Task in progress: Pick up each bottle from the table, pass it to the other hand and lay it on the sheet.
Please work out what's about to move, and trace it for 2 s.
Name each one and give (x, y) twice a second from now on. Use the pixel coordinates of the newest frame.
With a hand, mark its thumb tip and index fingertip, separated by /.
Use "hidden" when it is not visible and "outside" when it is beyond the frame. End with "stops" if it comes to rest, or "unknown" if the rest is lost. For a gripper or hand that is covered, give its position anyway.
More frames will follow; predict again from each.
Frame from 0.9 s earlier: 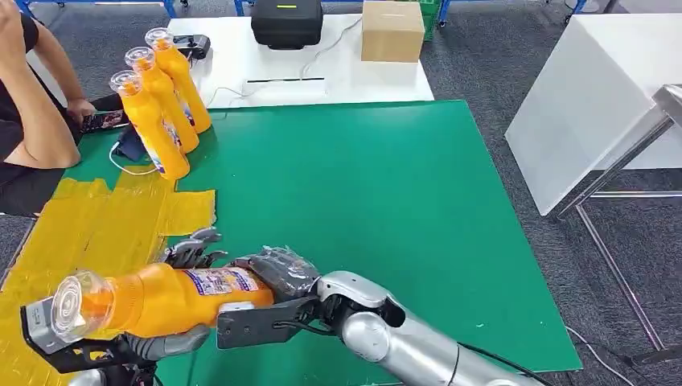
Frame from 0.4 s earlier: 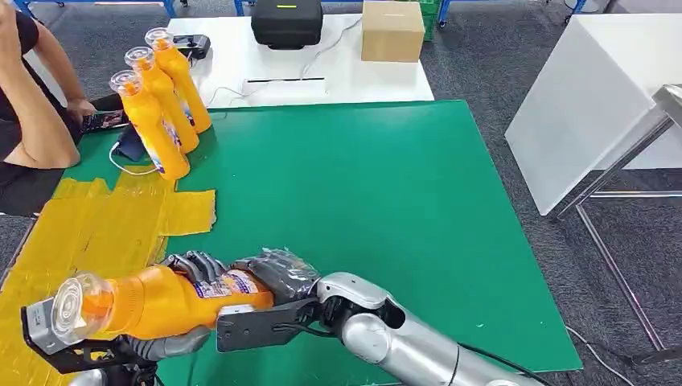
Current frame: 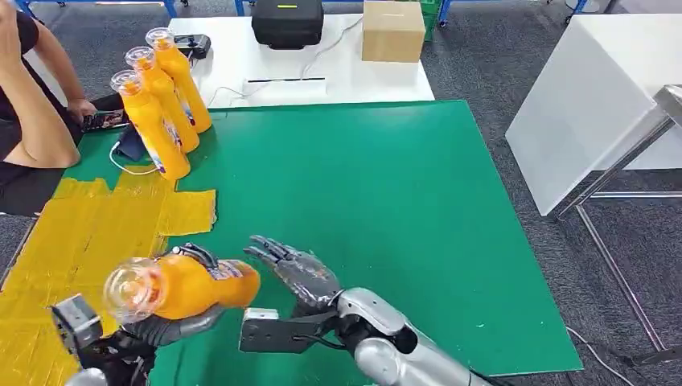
orange bottle with clear cap: (183, 287) (128, 283) (117, 300) (152, 271) (160, 229)
left robot hand: (221, 309)/(213, 265) (134, 300)/(140, 258) (135, 311)/(140, 275) (136, 310)/(143, 258) (136, 314)/(140, 250)
right robot hand: (252, 315)/(244, 251) (293, 304)/(297, 225) (320, 302)/(311, 228) (323, 305)/(313, 234) (324, 309)/(314, 236)
human hand on the left: outside outside (35, 108)/(43, 114) (47, 175)/(43, 196) (34, 200)/(37, 216)

